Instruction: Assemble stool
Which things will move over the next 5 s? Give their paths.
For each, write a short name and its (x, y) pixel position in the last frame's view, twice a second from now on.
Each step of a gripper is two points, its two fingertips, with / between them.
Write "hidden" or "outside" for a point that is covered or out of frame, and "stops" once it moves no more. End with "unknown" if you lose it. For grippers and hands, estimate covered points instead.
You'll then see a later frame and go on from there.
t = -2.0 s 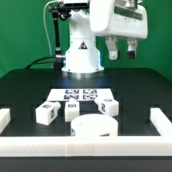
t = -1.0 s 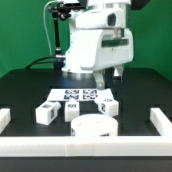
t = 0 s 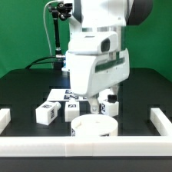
white round stool seat: (94, 129) (94, 129) (94, 129) (92, 129) (91, 129) (98, 129) (128, 130) (139, 131) stops
gripper: (97, 111)/(111, 103) (98, 123)/(111, 113) (93, 127)/(107, 117) (98, 123)/(103, 120) (100, 122)/(101, 121) (107, 122)/(107, 121) (135, 122)/(135, 122) (146, 123)/(146, 122) (143, 123)/(148, 117) (132, 107)/(142, 99) (118, 101)/(135, 95)

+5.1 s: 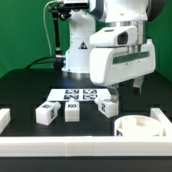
white stool leg: (107, 106) (107, 106) (107, 106) (107, 106) (107, 106) (108, 106) (108, 106) (112, 107) stops
gripper: (118, 101)/(134, 95) (114, 101)/(133, 96) (102, 101)/(125, 96) (106, 99)/(129, 93) (98, 97)/(120, 92) (94, 99)/(116, 95) (91, 104)/(112, 98) (96, 102)/(118, 100) (97, 99)/(120, 96) (108, 102)/(130, 97) (110, 105)/(132, 100)

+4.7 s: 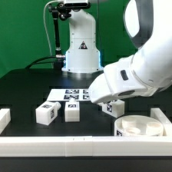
white stool leg: (112, 107) (112, 107) hidden hidden hidden hidden (119, 87) (123, 84) (127, 83) (128, 89) (128, 93)
gripper: (108, 102)/(130, 97) (110, 107)/(132, 102) (107, 109)/(128, 103) (108, 111)/(125, 106) (112, 110)/(122, 107) (113, 93)/(125, 90) (115, 91)/(127, 88) (122, 80)/(135, 77) (123, 83)/(136, 80) (125, 86)/(140, 83) (118, 84)/(134, 82)

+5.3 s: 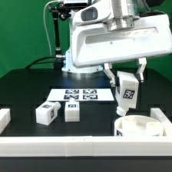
white round stool seat: (139, 131) (139, 131) (139, 131) (139, 131) (139, 131) (138, 130) (138, 130) (137, 131) (136, 131) stops
white stool leg: (127, 92) (136, 94) (147, 96) (161, 95) (159, 98) (158, 103) (157, 106) (156, 107) (155, 107) (154, 107) (152, 108)
gripper: (119, 85)/(135, 83) (133, 87)/(150, 83) (135, 89)/(152, 86) (153, 88)/(170, 84) (150, 93)/(167, 89) (150, 98)/(166, 94) (148, 101)/(165, 98) (148, 101)/(164, 98) (148, 101)/(164, 98) (146, 101)/(162, 98) (145, 99)/(165, 96)

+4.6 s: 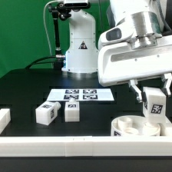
white stool leg: (154, 107) (151, 108) (147, 108) (139, 109) stops
gripper: (146, 101)/(162, 98) (141, 97)/(170, 92) (136, 90)/(169, 85) (135, 89)/(168, 83) (135, 89)/(169, 83) (136, 90)/(169, 84) (139, 93)/(170, 85) (140, 92)/(170, 82) (142, 92)/(170, 81) (145, 93)/(164, 82) (137, 96)/(139, 88)

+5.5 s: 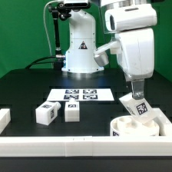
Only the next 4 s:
white round stool seat: (135, 131) (135, 131) (134, 131) (132, 131) (133, 131) (139, 131) stops
white stool leg: (139, 109) (139, 109) (138, 109) (136, 110) (137, 110) (146, 109) (153, 108) (154, 108) (156, 109)
gripper: (138, 97)/(132, 90) (136, 101)/(130, 93) (139, 106)/(134, 97) (137, 104)/(134, 99) (135, 104)/(137, 99) (142, 103)/(153, 98) (145, 102)/(161, 99) (146, 101)/(163, 100) (147, 101)/(164, 101)

